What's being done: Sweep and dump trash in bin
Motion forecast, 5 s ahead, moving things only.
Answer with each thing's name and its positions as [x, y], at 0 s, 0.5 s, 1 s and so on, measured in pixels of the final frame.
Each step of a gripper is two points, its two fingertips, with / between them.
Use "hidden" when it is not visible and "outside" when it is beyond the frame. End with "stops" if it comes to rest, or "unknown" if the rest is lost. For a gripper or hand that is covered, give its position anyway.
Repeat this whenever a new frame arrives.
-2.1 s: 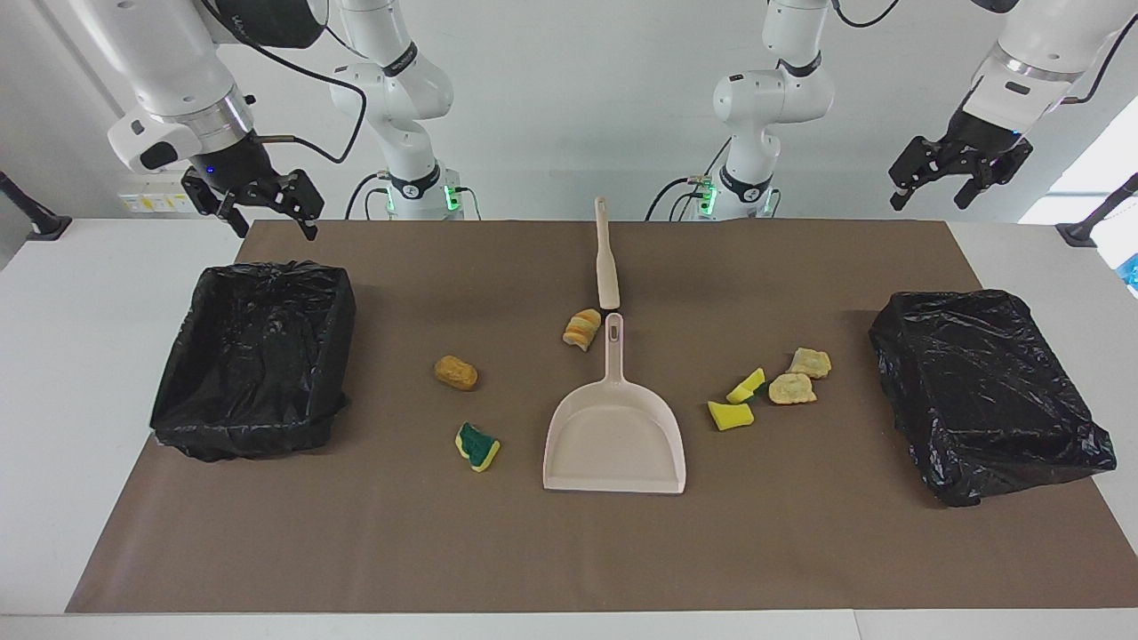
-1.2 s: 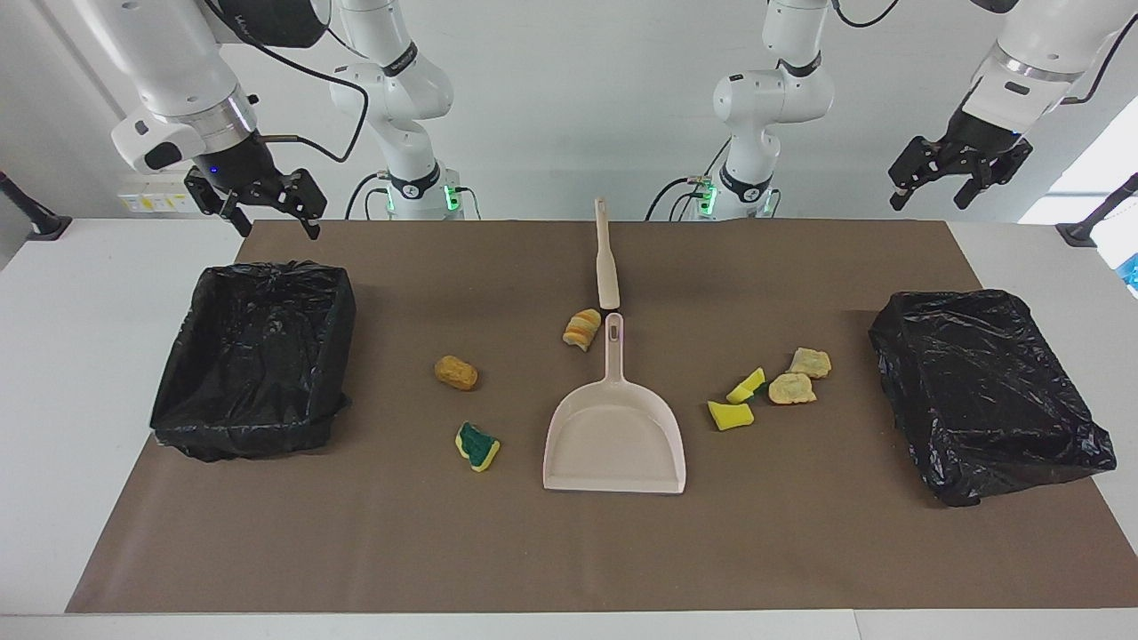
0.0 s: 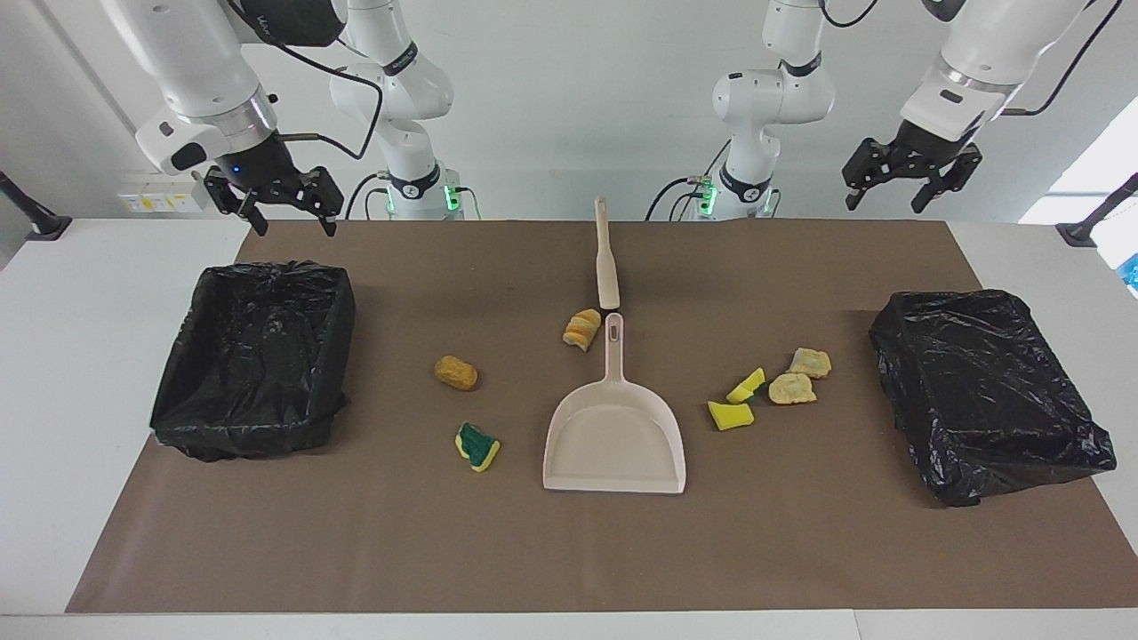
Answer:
beige hand brush: [606, 260] [606, 260] [606, 260] [606, 260] [606, 260] [606, 260] [609, 260] [643, 260] [696, 260] [802, 298] [855, 307]
robot's left gripper: [851, 206]/[913, 208] [743, 193]/[799, 199] [649, 216]/[698, 220] [589, 246]/[632, 249] [580, 227]/[621, 228] [580, 231]/[620, 230] [596, 234]/[612, 233] [619, 232]/[630, 231] [679, 215]/[692, 215] [778, 248]/[791, 247] [827, 270]/[840, 268]
robot's right gripper: [266, 231]/[330, 232] [277, 246]/[341, 245] [313, 304]/[374, 300] [378, 368]/[435, 358] [401, 382]/[457, 371] [400, 382]/[457, 371] [401, 382]/[457, 371] [416, 379]/[472, 368] [480, 377]/[534, 373] [569, 353]/[619, 354] [590, 357]/[638, 357]

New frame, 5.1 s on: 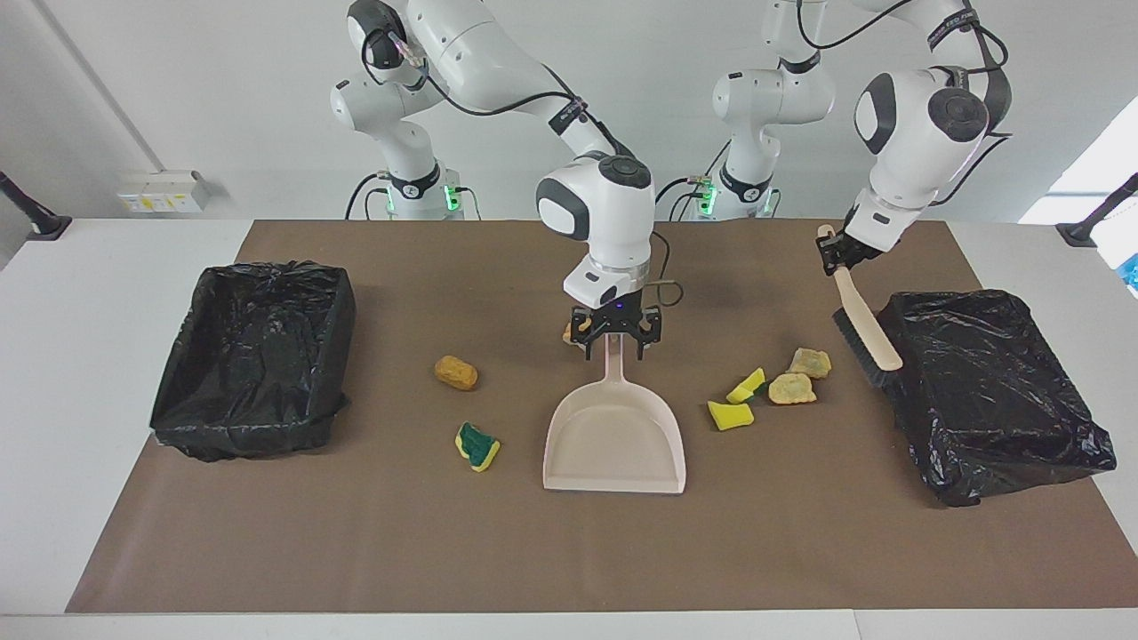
beige hand brush: [861, 308] [857, 316] [859, 319] [861, 329] [846, 341] [814, 343] [784, 351] [740, 355] [690, 341] [647, 321] [667, 321]
beige dustpan: [613, 427] [613, 427] [608, 425] [585, 411] [557, 392] [551, 385] [566, 384] [579, 381] stops
yellow-green sponge piece: [747, 384] [747, 384] [747, 384] [747, 384] [747, 384] [743, 385] [733, 386] [688, 386] [646, 389] [616, 389] [614, 386]
yellow-green sponge wedge: [729, 414] [729, 414] [729, 414] [729, 414] [729, 414] [730, 415] [729, 418] [706, 426] [692, 430] stops
pale bread piece: [791, 388] [791, 388] [791, 388] [791, 388] [791, 388] [783, 389] [765, 393] [719, 396] [674, 390] [641, 380] [643, 382]
pale bread piece: [809, 363] [809, 363] [809, 363] [809, 363] [809, 363] [789, 364] [755, 366] [726, 368] [686, 365] [662, 363] [661, 362]
robot's left gripper: [829, 272]/[842, 270] [828, 280]/[841, 278] [827, 280]/[840, 278] [829, 293]/[841, 289] [813, 306]/[825, 302] [790, 305]/[802, 302] [757, 309]/[770, 307] [713, 316]/[726, 314] [667, 305]/[680, 304] [620, 284]/[632, 284] [650, 284]/[662, 282]
robot's right gripper: [590, 357]/[638, 357] [599, 356]/[631, 356] [584, 360]/[601, 358] [525, 343]/[539, 333] [484, 363]/[490, 348] [478, 369]/[482, 355] [498, 375]/[501, 361] [513, 373]/[514, 359] stops

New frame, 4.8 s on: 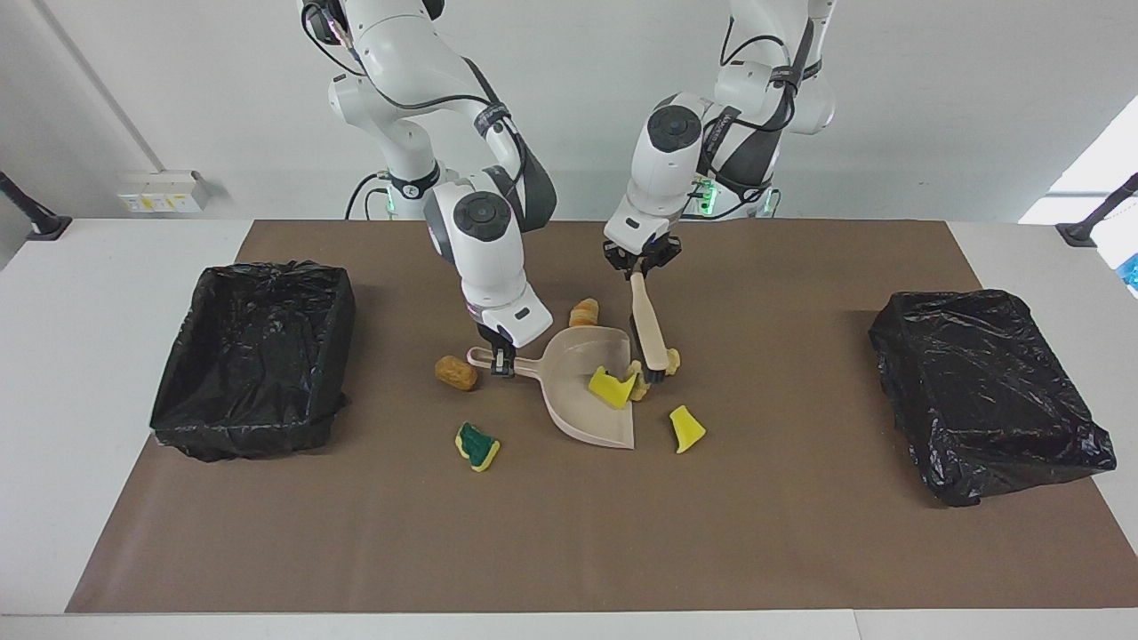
beige hand brush: [647, 316] [709, 331] [659, 327] [624, 320] [628, 322] [690, 340] [680, 341] [629, 330] [635, 331] [692, 354] [752, 405]
yellow-green sponge piece: [612, 386] [620, 386] [621, 386] [609, 391] [610, 391] [610, 384] [612, 384] [595, 399] [592, 400] [590, 402] [590, 410]
pale bread piece: [638, 380] [654, 386] [649, 386] [634, 393] [635, 386] [635, 382] [636, 381] [606, 380] [599, 381] [599, 384] [599, 394]
pale bread piece: [662, 363] [660, 359] [646, 361] [642, 356] [649, 364] [649, 363] [651, 359] [605, 357] [598, 357] [601, 359] [599, 369]
robot's left gripper: [628, 278]/[641, 277] [681, 295]/[692, 291] [633, 291]/[644, 288] [600, 283]/[612, 281] [587, 272]/[599, 271] [657, 300]/[669, 296] [658, 301]/[670, 298] [610, 290]/[623, 289] [607, 284]/[620, 284] [677, 304]/[690, 304] [746, 355]/[761, 356]

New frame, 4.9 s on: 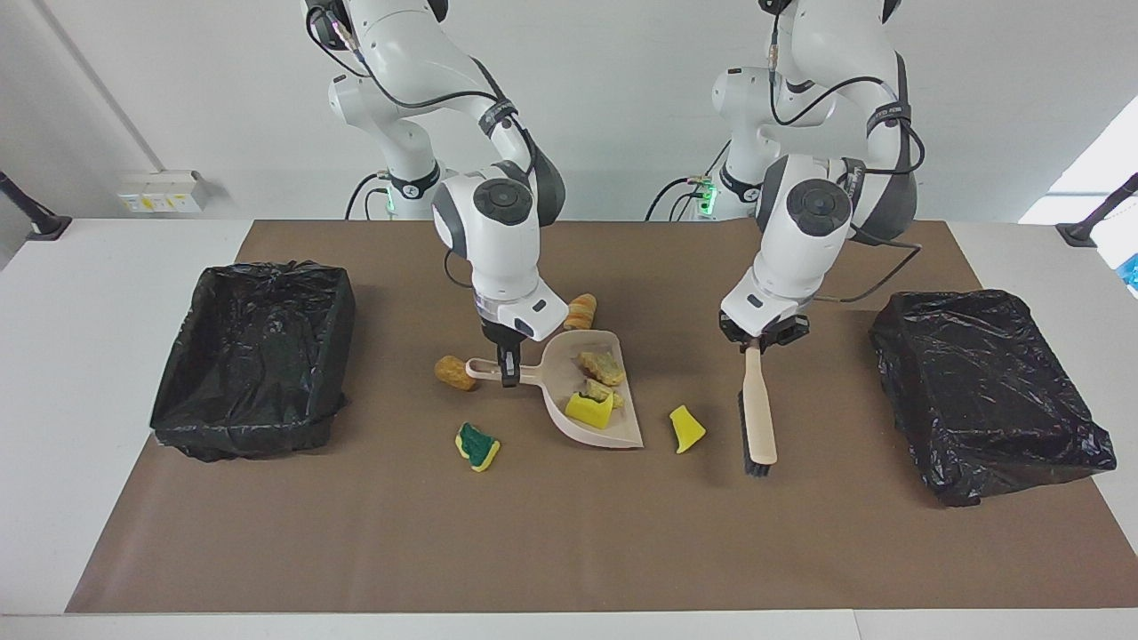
beige hand brush: [756, 402] [735, 419] [698, 389] [649, 356] [643, 350] [676, 333] [712, 306] [720, 280] [662, 273] [633, 277] [625, 283]
beige dustpan: [576, 386] [578, 393] [584, 392] [596, 391] [601, 391] [595, 393] [563, 383] [493, 371] [365, 354] [253, 318] [192, 308]
yellow-green sponge piece: [590, 409] [590, 418] [596, 418] [602, 415] [603, 414] [597, 416] [562, 408] [491, 397] [367, 384] [256, 347] [214, 345]
yellow-green sponge wedge: [686, 428] [686, 428] [661, 410] [632, 384] [627, 379] [631, 381] [603, 372] [539, 359] [416, 343] [310, 310] [295, 322]
pale bread piece: [599, 393] [599, 402] [606, 401] [599, 400] [594, 400] [587, 401] [552, 392] [481, 380] [360, 365] [249, 329] [212, 323]
pale bread piece: [599, 368] [599, 375] [605, 374] [600, 364] [599, 361] [596, 362] [566, 351] [500, 336] [378, 322] [272, 287] [238, 287]
robot's left gripper: [741, 347]/[756, 348] [736, 365]/[750, 368] [713, 347]/[726, 351] [650, 306]/[662, 309] [632, 302]/[644, 302] [661, 288]/[674, 288] [705, 241]/[719, 241] [709, 233]/[722, 232] [651, 226]/[664, 226] [617, 241]/[629, 240] [612, 243]/[623, 243]
robot's right gripper: [510, 385]/[508, 371] [509, 397]/[507, 383] [519, 395]/[517, 381] [524, 394]/[523, 380] [530, 395]/[530, 381] [522, 395]/[523, 380] [507, 395]/[508, 380] [413, 367]/[415, 351] [278, 366]/[281, 349] [155, 329]/[160, 314] [82, 285]/[88, 269]

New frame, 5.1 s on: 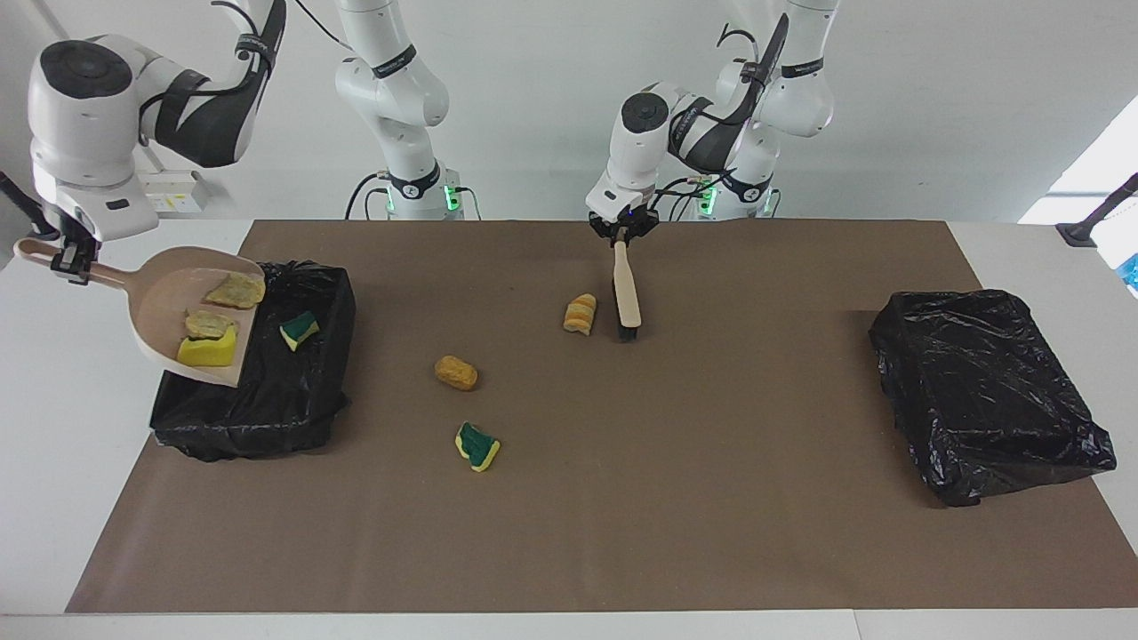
beige dustpan: [180, 308] [156, 294] [170, 289] [247, 309] [337, 351] [431, 398] [528, 427] [595, 445] [617, 458] stops
yellow-green sponge piece: [208, 348] [258, 363] [270, 366] hidden [270, 366] stops
pale bread piece: [208, 325] [277, 345] [301, 354] hidden [301, 354] stops
pale bread piece: [235, 290] [263, 308] [286, 327] hidden [286, 327] stops
robot's left gripper: [612, 245]/[623, 245] [610, 250]/[622, 249] [611, 251]/[623, 251] [608, 260]/[650, 257] [656, 270]/[700, 264] [762, 274]/[809, 268] [842, 247]/[892, 242] [873, 212]/[930, 207] [874, 219]/[931, 216] [883, 230]/[941, 227] [801, 284]/[859, 280]
robot's right gripper: [78, 281]/[86, 265] [60, 258]/[69, 242] [49, 244]/[59, 228] [153, 254]/[168, 241] [271, 280]/[290, 270] [388, 324]/[407, 318] [511, 345]/[529, 342] [586, 371]/[603, 371] [600, 387]/[632, 388] [588, 348]/[642, 348] [578, 286]/[627, 287]

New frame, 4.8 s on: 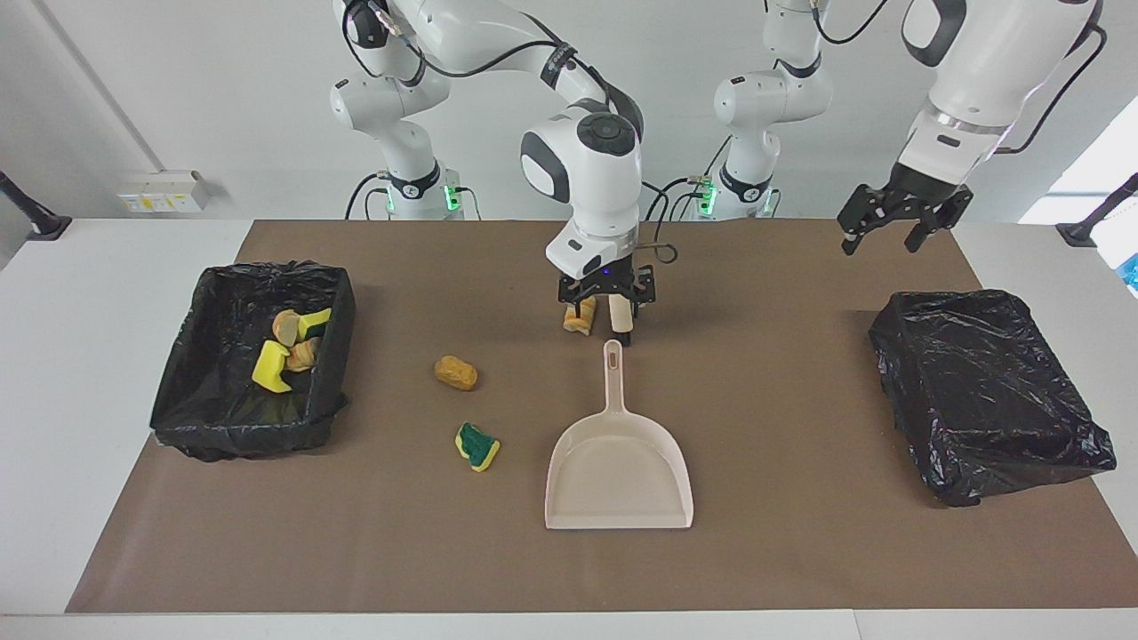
beige dustpan: [617, 459] [617, 459] [617, 459] [617, 459] [617, 459] [618, 459] [641, 460] [695, 446] [753, 406] [775, 375] [773, 353]
robot's left gripper: [852, 250]/[910, 247] [760, 305]/[817, 305] [651, 339]/[706, 345] [603, 355]/[655, 362] [587, 372]/[636, 377] [599, 375]/[626, 376] [623, 376]/[640, 376] [701, 352]/[720, 357] [804, 320]/[821, 331] [880, 316]/[892, 331] [865, 312]/[873, 327]
robot's right gripper: [581, 315]/[633, 315] [559, 277]/[606, 278] [487, 302]/[538, 299] [479, 305]/[529, 302] [479, 305]/[529, 302] [479, 305]/[529, 302] [483, 304]/[533, 300] [524, 284]/[573, 279] [585, 251]/[630, 249] [599, 244]/[641, 243] [605, 249]/[628, 248]

